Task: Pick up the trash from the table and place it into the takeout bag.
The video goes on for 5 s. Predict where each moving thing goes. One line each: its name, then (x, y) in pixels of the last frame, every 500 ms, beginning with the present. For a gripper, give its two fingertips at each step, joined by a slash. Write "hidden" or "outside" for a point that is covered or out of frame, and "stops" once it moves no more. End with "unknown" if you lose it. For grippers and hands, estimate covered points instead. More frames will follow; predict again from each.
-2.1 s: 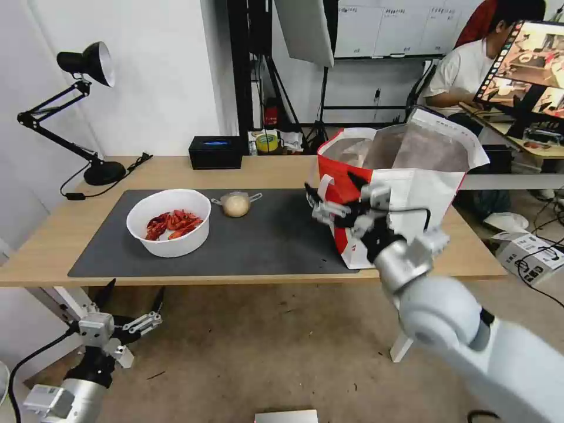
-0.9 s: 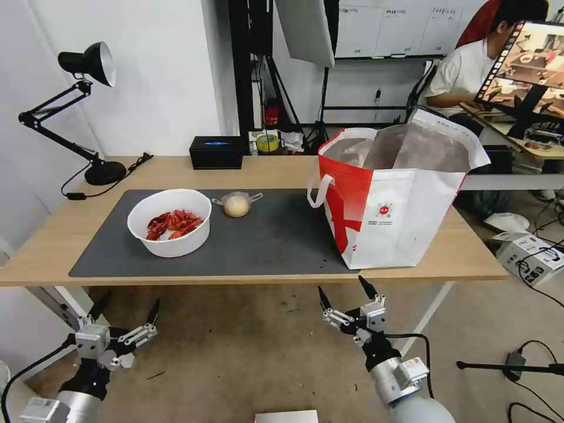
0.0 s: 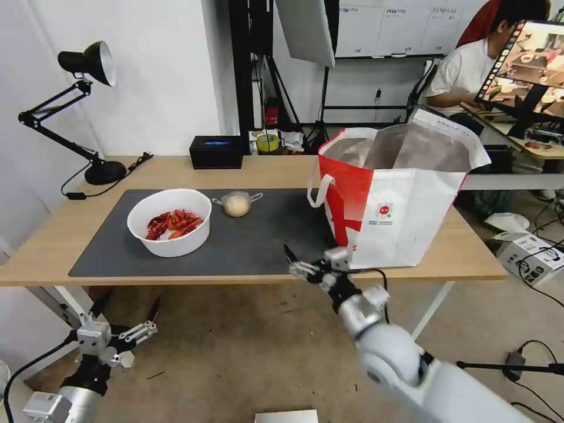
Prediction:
clear plastic cup with beige contents: (236, 204) (236, 204) (236, 204) (236, 204) (235, 203) (233, 202) (229, 202) (228, 193) (256, 176) (303, 158) (350, 139)
robot's left gripper: (112, 291)/(159, 298) (104, 295)/(152, 300) (101, 294)/(148, 300) (101, 292)/(149, 299) (105, 292)/(152, 299) (106, 292)/(153, 299) (108, 294)/(155, 301) (108, 294)/(156, 301) (112, 294)/(159, 301) stops
robot's right gripper: (324, 238)/(287, 250) (282, 201)/(248, 209) (260, 187)/(228, 193) (251, 190)/(222, 197) (251, 195)/(224, 205) (249, 198)/(223, 210) (241, 204)/(226, 211) (236, 205)/(233, 207) (247, 173)/(244, 174) (302, 141)/(299, 141) (364, 129)/(361, 129)

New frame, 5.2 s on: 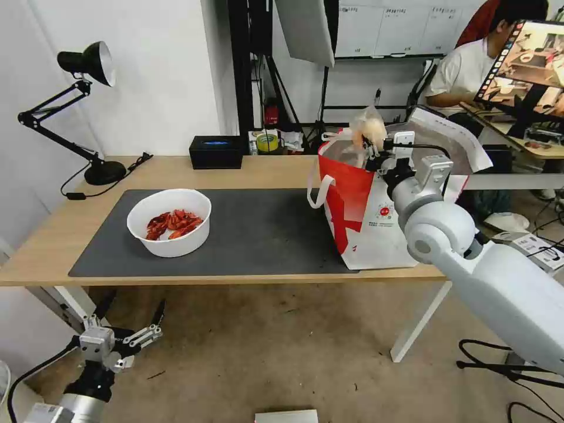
robot's left gripper: (116, 292)/(164, 300) (113, 290)/(162, 298) (116, 289)/(164, 297) (119, 286)/(166, 294) (117, 287)/(165, 293) (116, 287)/(165, 294) (119, 289)/(167, 296) (120, 292)/(167, 298) (92, 241)/(141, 245) (99, 210)/(144, 215) (103, 205)/(143, 204)
robot's right gripper: (372, 136)/(365, 137) (385, 139)/(357, 140) (390, 143)/(350, 146) (382, 135)/(340, 137) (372, 191)/(329, 201) (379, 247)/(338, 257) (384, 278)/(345, 282) (388, 282)/(349, 285) stops

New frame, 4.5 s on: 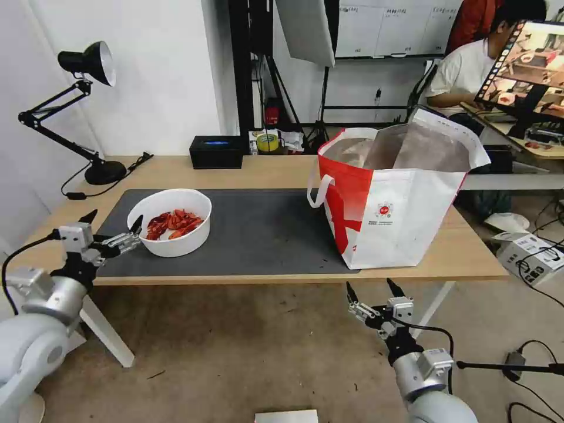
white bowl of crayfish shells: (169, 222) (169, 222) (169, 222) (169, 222) (169, 222) (167, 222) (165, 221) (168, 216) (187, 192) (241, 149) (313, 124)
robot's left gripper: (99, 210)/(144, 215) (103, 205)/(143, 204) (94, 223)/(133, 218) (104, 233)/(140, 222) (112, 237)/(146, 225) (118, 238)/(148, 228) (129, 236)/(142, 231) (143, 225)/(143, 225) (146, 191)/(146, 191) (210, 143)/(210, 143) (274, 115)/(274, 115)

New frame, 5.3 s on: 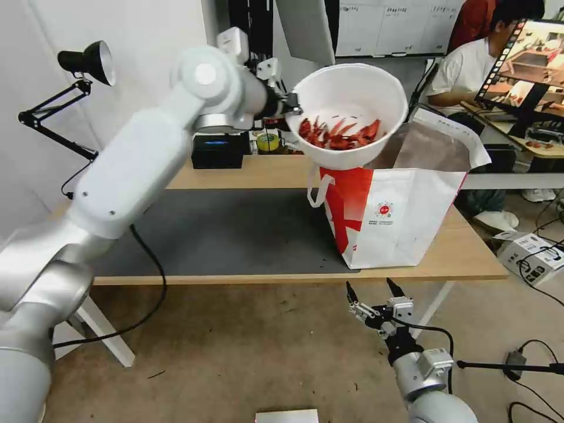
white bowl of crayfish shells: (347, 116) (375, 105) (368, 123) (374, 147) hidden hidden hidden hidden hidden hidden hidden
robot's left gripper: (306, 111)/(306, 111) (328, 101)/(328, 101) (328, 105)/(328, 105) (339, 130)/(339, 130) (340, 150)/(352, 156) (326, 111)/(362, 117) (256, 134)/(292, 140) (202, 165)/(236, 168) (153, 196)/(190, 197) (122, 236)/(161, 232) (86, 280)/(129, 270)

